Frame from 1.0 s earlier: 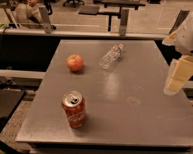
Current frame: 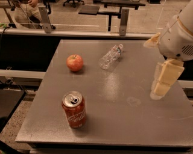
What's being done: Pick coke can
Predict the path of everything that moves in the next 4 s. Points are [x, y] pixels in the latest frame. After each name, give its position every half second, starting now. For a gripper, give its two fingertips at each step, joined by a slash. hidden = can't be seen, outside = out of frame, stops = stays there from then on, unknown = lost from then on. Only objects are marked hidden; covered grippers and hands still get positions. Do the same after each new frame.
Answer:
red coke can: [74, 110] [74, 110] [74, 110] [74, 110] [74, 110] [74, 110] [74, 110] [75, 104] [75, 88]
robot gripper: [155, 97]/[144, 45] [139, 109]/[124, 56] [119, 122]/[106, 66] [100, 127]/[92, 71] [81, 132]/[78, 75] [71, 129]/[67, 85] [64, 122]/[62, 95] [64, 113]/[63, 90] [64, 95]/[62, 74]

